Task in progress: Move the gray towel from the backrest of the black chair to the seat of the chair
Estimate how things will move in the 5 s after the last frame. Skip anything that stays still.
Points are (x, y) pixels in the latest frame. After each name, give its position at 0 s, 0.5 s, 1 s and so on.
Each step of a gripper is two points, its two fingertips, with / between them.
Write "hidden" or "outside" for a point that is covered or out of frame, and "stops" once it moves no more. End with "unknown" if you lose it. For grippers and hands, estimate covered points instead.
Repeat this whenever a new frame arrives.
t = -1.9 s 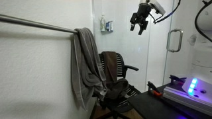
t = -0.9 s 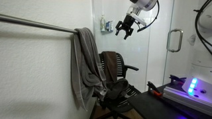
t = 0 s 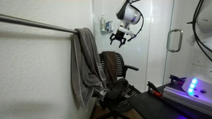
gripper: (119, 48)/(111, 45) (112, 49)/(106, 47) (117, 51)/(110, 50) (120, 54)/(113, 54) (116, 55)/(109, 53) (114, 56)/(107, 54) (113, 55)/(107, 54) (112, 57)/(108, 56) (109, 57)/(109, 57) (107, 55)/(107, 55) (105, 41)/(105, 41)

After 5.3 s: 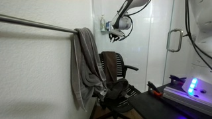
small brownish-gray towel: (110, 66) (110, 66) (110, 66) (110, 66) (110, 66) (110, 66) (111, 66) (110, 65) (109, 62) (108, 49) (111, 32)
gripper: (113, 43)/(111, 42) (116, 53)/(110, 52) (110, 52)/(104, 51) (110, 53)/(103, 52) (112, 56)/(105, 56) (111, 57)/(104, 57) (108, 57)/(105, 57) (108, 57)/(107, 57) (107, 49)/(106, 49) (107, 33)/(107, 33) (112, 15)/(111, 15)

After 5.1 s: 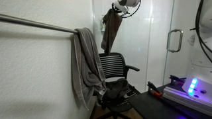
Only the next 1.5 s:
small brownish-gray towel: (111, 30) (128, 30) (131, 44) (125, 60)
gripper: (113, 14)/(113, 13) (131, 8)/(130, 8) (130, 23)/(129, 22) (123, 45)/(122, 45)

